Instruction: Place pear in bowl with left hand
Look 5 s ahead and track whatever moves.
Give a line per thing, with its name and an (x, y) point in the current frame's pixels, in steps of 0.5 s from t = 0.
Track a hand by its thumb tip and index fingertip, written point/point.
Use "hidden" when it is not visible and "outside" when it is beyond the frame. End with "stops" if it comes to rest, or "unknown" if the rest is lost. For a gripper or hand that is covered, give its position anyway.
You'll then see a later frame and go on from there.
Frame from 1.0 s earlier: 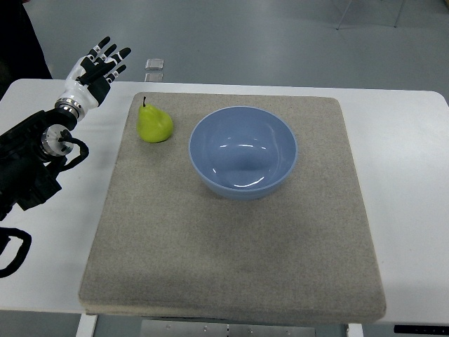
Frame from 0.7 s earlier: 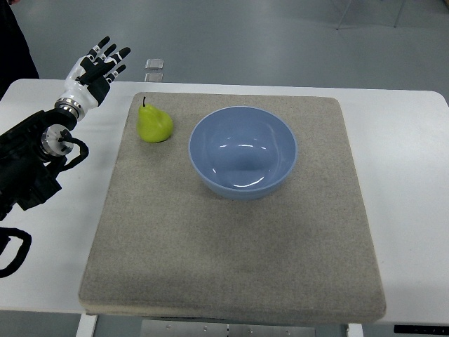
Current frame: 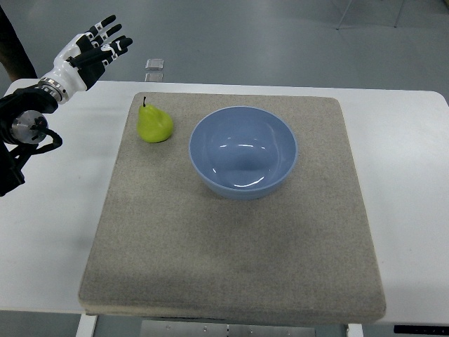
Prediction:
green pear: (154, 124) (154, 124) (154, 124) (154, 124) (154, 124) (154, 124) (154, 125) (152, 127) (156, 123) (168, 99) (188, 83)
black and white robot hand: (130, 41)/(114, 17) (138, 75)/(140, 28) (144, 102)/(163, 52) (146, 123)/(176, 79) (146, 134)/(178, 95) (149, 139)/(180, 102) (150, 143)/(181, 106) (150, 147)/(176, 118) (158, 143)/(177, 120) (172, 120)/(190, 96) (192, 106)/(214, 80)

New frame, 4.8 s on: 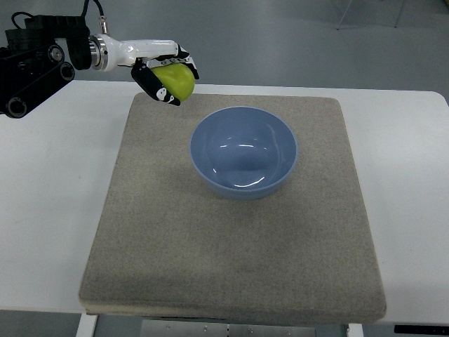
green pear: (173, 81) (212, 86) (244, 126) (241, 137) (242, 149) (242, 156) (239, 154) stops
black and white robot hand: (178, 104)/(197, 78) (214, 111)/(240, 84) (243, 151)/(271, 127) (241, 160)/(268, 136) (239, 163)/(272, 132) (233, 145)/(269, 100) (213, 100)/(234, 48) (190, 56)/(181, 10) (163, 42)/(140, 15) (146, 39)/(124, 25) (144, 39)/(125, 29)

